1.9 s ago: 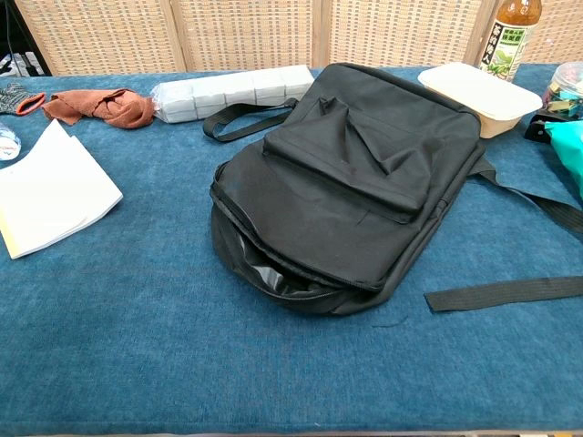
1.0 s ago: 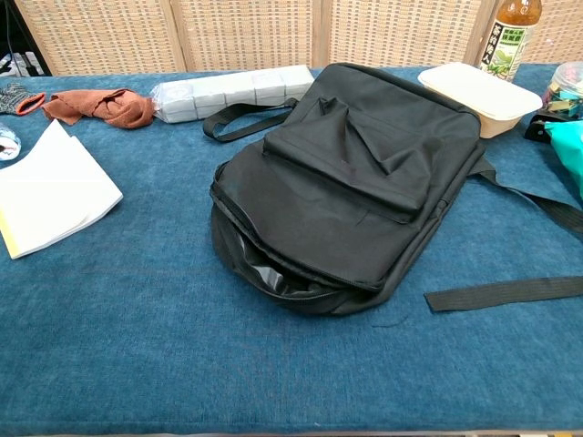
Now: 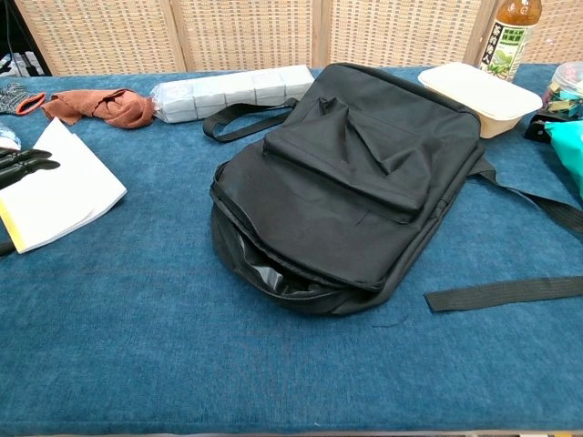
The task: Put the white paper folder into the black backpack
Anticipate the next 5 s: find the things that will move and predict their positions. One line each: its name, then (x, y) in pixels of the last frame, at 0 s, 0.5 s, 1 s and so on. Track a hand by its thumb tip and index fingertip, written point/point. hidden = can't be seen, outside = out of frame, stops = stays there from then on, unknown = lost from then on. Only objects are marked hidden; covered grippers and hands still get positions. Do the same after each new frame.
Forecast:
white paper folder: (54, 186) (62, 181) (66, 179) (69, 178) (71, 178) (75, 161) (58, 114) (53, 66) (51, 29) (51, 17) (44, 17)
left robot hand: (23, 240)/(61, 165) (33, 231)/(78, 178) (39, 225)/(86, 178) (41, 223)/(89, 176) (42, 210)/(70, 192) (46, 170)/(60, 167) (39, 103)/(52, 97) (22, 47)/(33, 40) outside outside outside
right robot hand: outside outside outside outside outside outside outside (555, 216)/(511, 128) (431, 244)/(393, 154) (349, 261)/(314, 168) (317, 284)/(282, 188)

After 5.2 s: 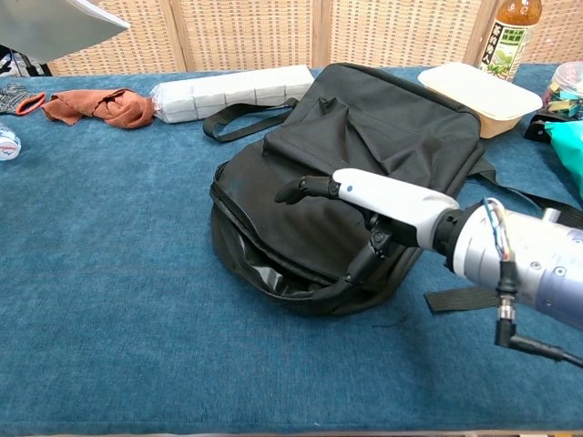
white paper folder: (40, 16) (35, 14) (31, 11) (30, 14) (37, 16) (68, 15) (158, 34) (299, 88) (381, 180) (358, 216) (335, 224)
black backpack: (346, 188) (346, 188) (346, 188) (346, 188) (346, 188) (346, 187) (345, 183) (345, 177) (346, 173) (347, 168) (346, 162)
left robot hand: outside outside outside outside outside outside (66, 5)/(85, 4) (221, 48)/(240, 42) (322, 143)/(341, 137) (315, 193)/(328, 189) (294, 214)/(305, 211)
right robot hand: (311, 296)/(275, 200) (307, 289)/(279, 202) (306, 288)/(286, 223) (316, 229)/(311, 210) (335, 200)/(332, 179) (365, 147)/(364, 125) (394, 102)/(393, 83) (402, 85)/(399, 63) (405, 78)/(401, 57) (414, 70)/(409, 49) (413, 64)/(408, 43)

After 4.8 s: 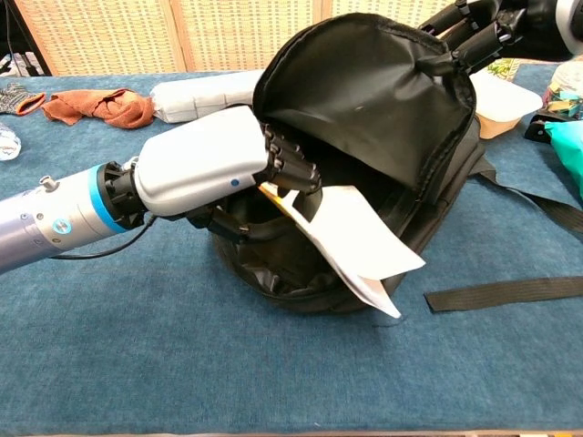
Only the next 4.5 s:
white paper folder: (342, 236) (326, 206) (319, 187) (322, 177) (319, 168) (302, 169) (300, 169) hidden hidden hidden
black backpack: (347, 165) (345, 157) (344, 153) (344, 153) (343, 153) (341, 154) (339, 166) (338, 174) stops
left robot hand: (297, 219)/(308, 218) (290, 205)/(300, 201) (283, 187)/(300, 180) (292, 174)/(311, 165) (281, 177)/(336, 143) (246, 165)/(322, 66) (164, 67)/(205, 0) (96, 46)/(123, 0) (60, 61)/(77, 0) outside
right robot hand: (416, 64)/(412, 44) (408, 65)/(404, 42) (404, 64)/(400, 40) (407, 67)/(402, 42) (413, 69)/(407, 44) (414, 82)/(410, 56) (380, 119)/(374, 92) (312, 254)/(283, 241) (363, 240)/(320, 173) (463, 207)/(411, 110)

